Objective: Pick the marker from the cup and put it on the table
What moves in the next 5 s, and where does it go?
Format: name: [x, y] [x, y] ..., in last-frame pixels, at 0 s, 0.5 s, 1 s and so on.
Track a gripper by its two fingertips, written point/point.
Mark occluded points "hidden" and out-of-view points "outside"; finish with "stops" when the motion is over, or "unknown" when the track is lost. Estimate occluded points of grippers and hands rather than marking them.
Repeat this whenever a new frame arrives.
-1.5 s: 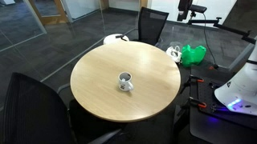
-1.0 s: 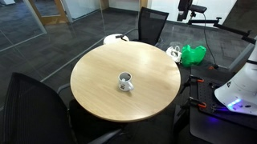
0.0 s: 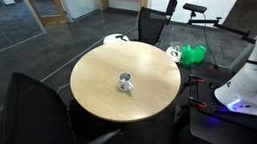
gripper: [167, 23]/[166, 24] [156, 31]/[160, 30] [151, 36]/[160, 33] [150, 37]/[159, 34] [141, 42]/[155, 40] [135, 51]/[150, 51] [130, 54]/[143, 57] [129, 55]/[143, 58] [126, 61]/[140, 65] [124, 66]/[136, 71] [124, 68]/[134, 72]

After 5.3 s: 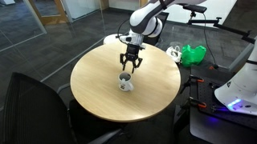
white marker with green cap: [125, 82] [125, 82] [125, 82] [125, 82] [125, 82] [125, 82] [125, 82] [125, 82] [125, 81] [123, 75] [127, 67]
gripper: [124, 70]/[132, 73] [123, 72]/[131, 74] [122, 73]/[129, 75] [122, 74]/[129, 76] [123, 76]/[129, 78] [123, 77]/[129, 79] [123, 78]/[128, 80] [122, 80]/[126, 81] [122, 80]/[125, 80] [120, 75]/[122, 75] [121, 66]/[123, 67]

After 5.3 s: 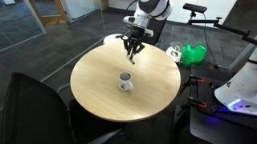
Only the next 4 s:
white marker with green cap: [131, 60] [144, 55] [151, 61] [153, 68] [152, 73] [151, 75] stops
gripper: [127, 58]/[130, 59] [140, 53]/[142, 54] [147, 59]/[149, 60] [148, 68]/[150, 69] [147, 71]/[148, 72] [144, 69]/[147, 72] [142, 64]/[146, 68] [143, 56]/[147, 61] [147, 51]/[152, 58]

